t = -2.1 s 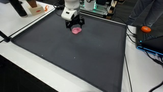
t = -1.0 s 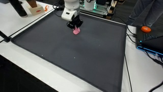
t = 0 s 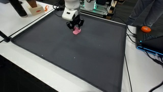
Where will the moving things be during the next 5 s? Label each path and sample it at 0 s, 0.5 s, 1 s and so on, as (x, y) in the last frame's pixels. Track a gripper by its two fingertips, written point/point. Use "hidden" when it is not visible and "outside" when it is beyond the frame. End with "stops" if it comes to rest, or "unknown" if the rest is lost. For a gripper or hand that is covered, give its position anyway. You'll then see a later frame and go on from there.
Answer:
gripper: (74, 31)/(79, 30) (69, 26)/(80, 24) (64, 19)/(75, 18) (62, 18)/(70, 19) (65, 18)/(70, 21) (70, 20)/(72, 24) (72, 21)/(72, 26) (71, 22)/(71, 27) (70, 24)/(71, 29) (68, 26)/(72, 32) (68, 31)/(75, 35)

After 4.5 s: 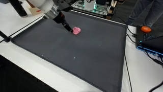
gripper: (68, 26)/(72, 31) (68, 31)/(75, 35) (69, 32)/(79, 33) (73, 33)/(83, 31) (77, 35)/(86, 31) (79, 35)/(86, 30) (79, 35)/(86, 29) (80, 34)/(86, 28) (79, 34)/(86, 28) (75, 34)/(83, 29) (71, 34)/(81, 32)

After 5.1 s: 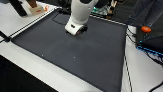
gripper: (70, 34)/(81, 33) (65, 32)/(76, 34) (62, 29)/(70, 33) (65, 27)/(70, 32) (66, 25)/(68, 31) (67, 24)/(68, 30) (68, 19)/(69, 24) (69, 11)/(73, 17) (70, 11)/(74, 17) (75, 20)/(79, 26) (75, 26)/(79, 32)

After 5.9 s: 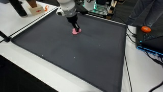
gripper: (76, 30)/(77, 32) (76, 31)/(77, 31) (77, 31)/(77, 31) (75, 29)/(78, 32) (75, 23)/(79, 29) (72, 18)/(74, 24) (70, 18)/(68, 23) (70, 19)/(67, 25) (71, 21)/(68, 26) (69, 22)/(67, 28) (68, 23)/(68, 30)

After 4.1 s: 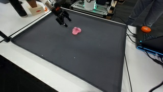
gripper: (71, 21)/(67, 27) (69, 23)/(67, 28) (68, 24)/(68, 30) (67, 27)/(70, 33) (68, 30)/(75, 34) (71, 32)/(80, 35) (73, 34)/(83, 34) (75, 36)/(84, 33) (78, 34)/(87, 30) (80, 32)/(88, 28) (81, 34)/(88, 29)

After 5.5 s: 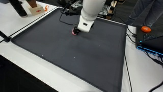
gripper: (77, 34)/(86, 31) (71, 33)/(82, 32) (66, 31)/(76, 33) (64, 29)/(72, 33) (65, 27)/(69, 33) (67, 25)/(69, 31) (70, 23)/(69, 29) (70, 22)/(70, 27) (70, 17)/(72, 22) (69, 12)/(74, 17) (69, 11)/(75, 17)

